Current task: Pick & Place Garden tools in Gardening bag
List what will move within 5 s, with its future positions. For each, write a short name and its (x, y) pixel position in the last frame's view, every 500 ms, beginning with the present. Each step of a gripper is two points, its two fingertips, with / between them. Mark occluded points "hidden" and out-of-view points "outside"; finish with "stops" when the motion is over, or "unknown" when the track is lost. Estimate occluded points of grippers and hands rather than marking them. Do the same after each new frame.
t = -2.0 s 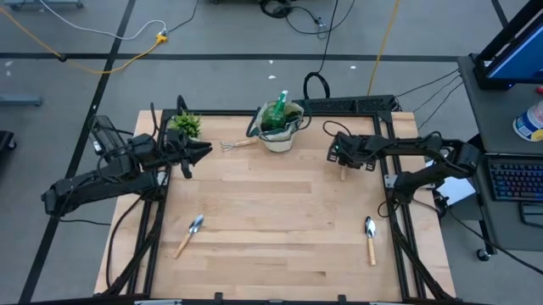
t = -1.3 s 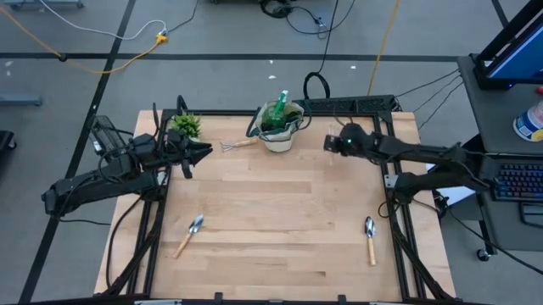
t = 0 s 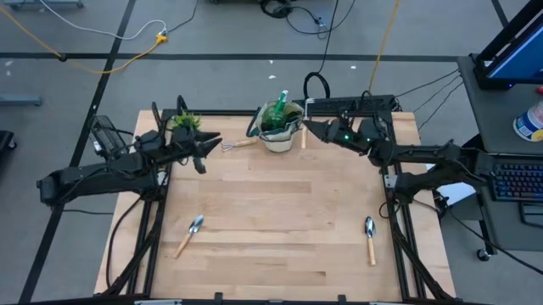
wooden-handled hand rake: (305, 124) (297, 131) (295, 136) (294, 141) (293, 141) (293, 141) (292, 141) (293, 141) (291, 140) (285, 137) (279, 134)
robot's left gripper: (221, 134)/(223, 139) (231, 134)/(233, 140) (259, 136)/(261, 143) (281, 142)/(283, 154) (288, 149)/(289, 160) (289, 156)/(288, 166) (297, 160)/(295, 169) (303, 149)/(302, 158) (301, 148)/(301, 152) (298, 148)/(297, 151) (280, 138)/(281, 142)
robot's right gripper: (304, 120)/(304, 120) (295, 129)/(294, 130) (292, 136)/(291, 138) (292, 138)/(291, 140) (292, 138)/(291, 140) (291, 138)/(290, 140) (290, 135)/(289, 138) (290, 137)/(289, 139) (290, 137)/(289, 139) (290, 135)/(288, 141) (293, 126)/(292, 132)

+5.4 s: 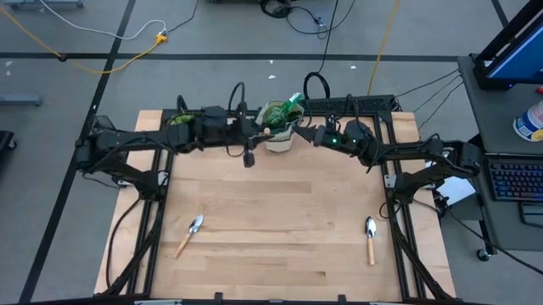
wooden-handled hand rake: (274, 131) (274, 125) (279, 129) (281, 135) (281, 138) (282, 139) (282, 139) (282, 140) (285, 133) (293, 115) (294, 113)
robot's left gripper: (274, 130)/(274, 135) (275, 115)/(276, 119) (286, 120)/(287, 123) (286, 127)/(287, 130) (287, 129)/(288, 133) (288, 132)/(288, 136) (288, 132)/(288, 136) (288, 132)/(288, 136) (279, 122)/(284, 135) (243, 117)/(252, 130) (240, 115)/(249, 127)
robot's right gripper: (293, 126)/(293, 127) (292, 131)/(293, 127) (294, 125)/(295, 120) (285, 125)/(287, 116) (282, 127)/(284, 114) (277, 130)/(279, 117) (276, 130)/(277, 122) (276, 129)/(276, 126) (277, 125)/(277, 122) (292, 90)/(295, 89) (293, 83)/(295, 82)

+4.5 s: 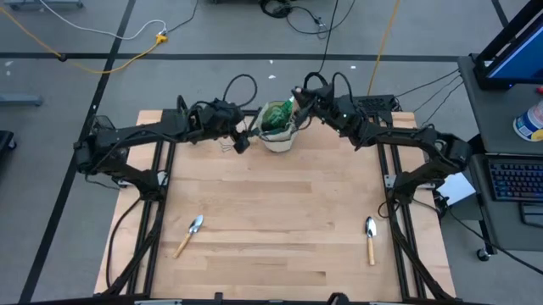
wooden-handled hand rake: (293, 115) (294, 113) (288, 118) (286, 121) (284, 123) (283, 124) (285, 122) (286, 121) stops
robot's right gripper: (292, 90)/(295, 89) (293, 83)/(295, 82) (288, 87)/(291, 86) (282, 96)/(285, 95) (280, 104)/(282, 102) (274, 110)/(279, 106) (275, 102)/(279, 97) (275, 94)/(276, 93) (279, 88)/(279, 87) (281, 82)/(282, 82) (287, 73)/(288, 72)

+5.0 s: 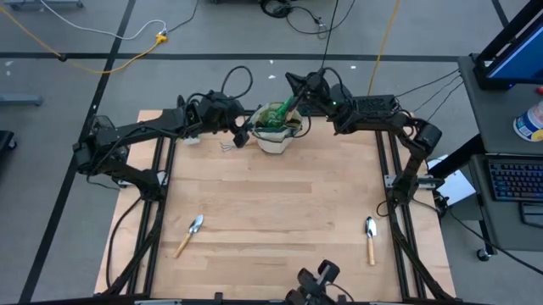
robot's left gripper: (244, 112)/(253, 125) (235, 126)/(243, 140) (228, 138)/(234, 152) (233, 145)/(239, 159) (236, 144)/(241, 158) (238, 143)/(244, 157) (239, 138)/(246, 151) (245, 136)/(250, 149) (243, 145)/(246, 158) (240, 150)/(243, 160) (244, 161)/(245, 163)
robot's right gripper: (287, 73)/(288, 72) (292, 85)/(292, 85) (304, 111)/(304, 110) (316, 129)/(316, 129) (317, 133)/(318, 132) (321, 143)/(322, 142) (328, 141)/(328, 141) stops

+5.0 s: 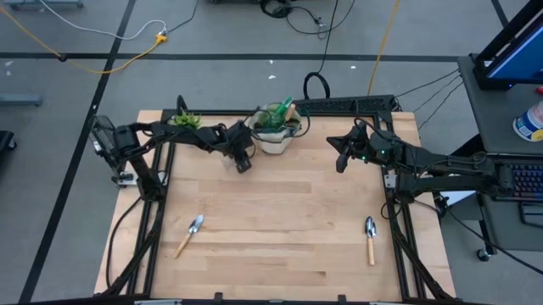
wooden-handled hand rake: (238, 153) (233, 153) (242, 142) (252, 126) (263, 117) (277, 114) (284, 109) (284, 113) (282, 115) (278, 116) (276, 121)
robot's left gripper: (244, 161)/(245, 163) (243, 154)/(244, 156) (251, 138)/(252, 141) (263, 122)/(264, 124) (271, 112)/(271, 115) (287, 107)/(288, 111) (293, 102)/(294, 106) (292, 104)/(293, 107) (290, 109)/(291, 112) (285, 109)/(286, 112) (283, 116)/(284, 118)

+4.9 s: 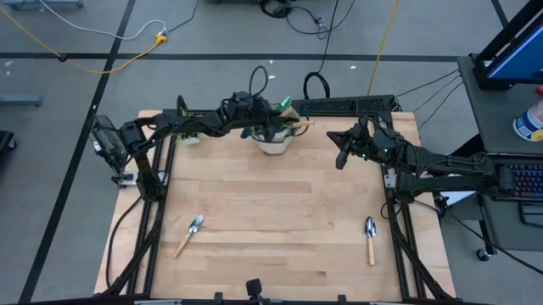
robot's left gripper: (283, 115)/(284, 118) (283, 121)/(284, 125) (277, 120)/(279, 125) (277, 112)/(279, 118) (267, 103)/(271, 112) (235, 135)/(240, 142) (214, 174)/(220, 181) (193, 196)/(202, 199) (185, 210)/(195, 211) (176, 232)/(187, 231) (172, 237)/(182, 240)

